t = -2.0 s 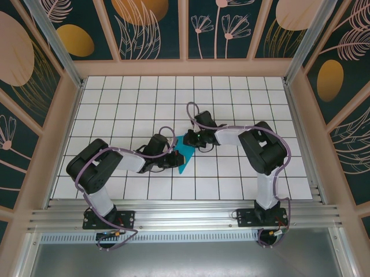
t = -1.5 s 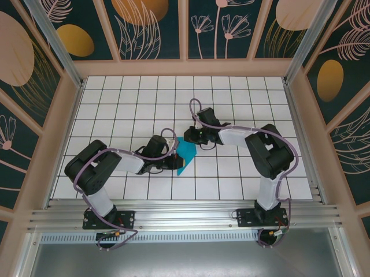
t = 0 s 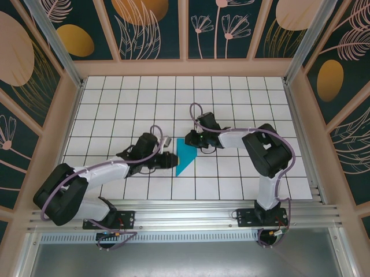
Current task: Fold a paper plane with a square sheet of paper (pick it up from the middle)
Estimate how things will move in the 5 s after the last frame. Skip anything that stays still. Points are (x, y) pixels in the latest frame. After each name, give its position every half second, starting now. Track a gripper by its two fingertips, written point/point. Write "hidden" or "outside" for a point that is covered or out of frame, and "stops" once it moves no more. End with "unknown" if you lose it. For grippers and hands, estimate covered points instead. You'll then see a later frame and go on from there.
robot's left gripper: (176, 162)/(179, 162) (173, 155)/(179, 154) (174, 157)/(180, 157) (175, 158)/(180, 157) (175, 158)/(180, 157) (175, 158)/(179, 157) (177, 157)/(181, 156) (179, 157)/(183, 156) (181, 156)/(184, 155) stops
robot's right gripper: (186, 141)/(188, 142) (194, 140)/(199, 141) (194, 150)/(200, 153) (193, 151)/(198, 155) (190, 150)/(195, 154) (189, 149)/(194, 153) (191, 150)/(196, 154) (194, 153)/(200, 158) (188, 151)/(194, 158) (190, 152)/(196, 160) (190, 153)/(195, 161)

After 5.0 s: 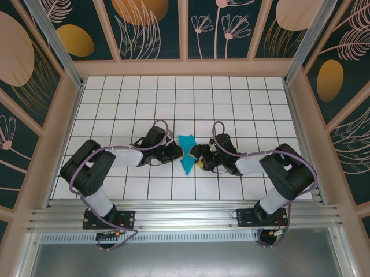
blue folded paper: (187, 152) (186, 150) (185, 148) (187, 147) (187, 145) (188, 145) (193, 144) (201, 143) (196, 146) (192, 149) (191, 150)
robot's left gripper: (183, 155)/(184, 154) (183, 155)/(183, 154) (182, 151)/(183, 150) (182, 151)/(183, 150) (183, 149)/(184, 148) (182, 151)/(184, 148) (172, 149)/(176, 145) (143, 145)/(151, 139) (125, 145)/(133, 138) (128, 147)/(138, 139) (155, 149)/(165, 143)
robot's right gripper: (190, 153)/(195, 161) (187, 151)/(193, 158) (189, 152)/(195, 160) (185, 145)/(190, 153) (186, 145)/(189, 149) (187, 146)/(188, 148) (190, 141)/(191, 142) (203, 140)/(204, 140) (193, 153)/(196, 151) (175, 156)/(190, 150) (201, 148)/(204, 149)

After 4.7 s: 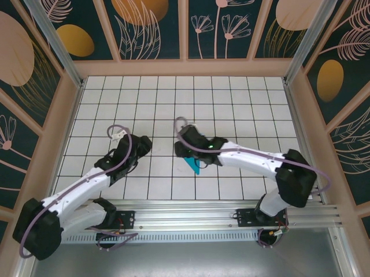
robot's left gripper: (136, 147)/(146, 140) (162, 151)/(171, 146) (168, 152)/(177, 147) (172, 151)/(180, 146) (176, 150)/(184, 145) (182, 151)/(189, 146) (188, 149)/(191, 146) (184, 146)/(184, 145) stops
robot's right gripper: (179, 147)/(190, 146) (199, 148)/(200, 148) (193, 153)/(193, 154) (196, 156)/(197, 156) (199, 157)/(200, 158) (199, 157)/(200, 158) (199, 157)/(200, 157) (197, 153)/(201, 154) (187, 163)/(195, 158) (187, 163)/(193, 158) (190, 160)/(192, 158)

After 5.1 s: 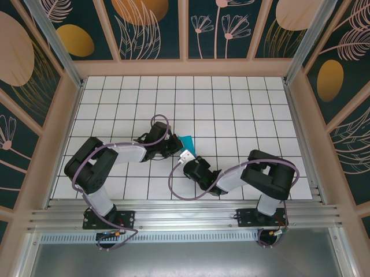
blue folded paper: (187, 150) (182, 150) (177, 149) stops
robot's left gripper: (182, 146)/(182, 146) (171, 143)/(178, 138) (156, 142)/(165, 135) (159, 145)/(168, 137) (165, 148)/(171, 143) (171, 152)/(178, 146) (175, 149)/(180, 144) (171, 147)/(177, 142) (173, 145)/(179, 140) (178, 145)/(183, 140) (178, 146)/(184, 141)
robot's right gripper: (190, 159)/(191, 158) (189, 158)/(189, 158) (184, 158)/(184, 158) (182, 163)/(182, 163) (182, 162)/(182, 162) (182, 161)/(183, 161) (179, 161)/(181, 161) (182, 159)/(182, 159) (181, 162)/(181, 162) stops

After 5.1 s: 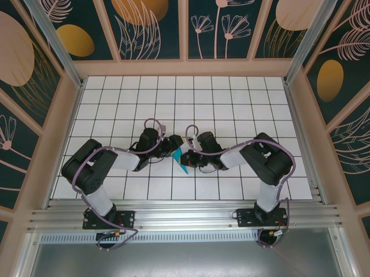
robot's right gripper: (179, 162)/(180, 162) (180, 161)/(180, 161) (179, 161)/(180, 161) (182, 161)/(184, 161) (183, 162)/(183, 163) (183, 164)/(184, 164) (185, 168)/(186, 168) (185, 168)/(186, 169) (185, 169)/(186, 169) (186, 167)/(189, 168) (181, 161)/(182, 162)

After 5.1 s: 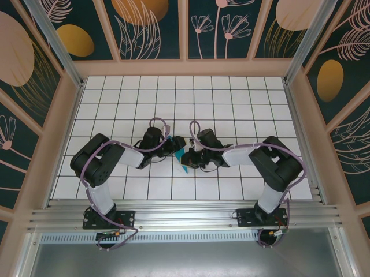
robot's right gripper: (180, 163)/(181, 163) (183, 168)/(184, 169) (186, 171)/(187, 172) (186, 169)/(187, 169) (183, 164)/(183, 165) (185, 169)/(186, 169) (186, 169)/(187, 169) (180, 161)/(182, 162) (182, 163)/(182, 164) stops

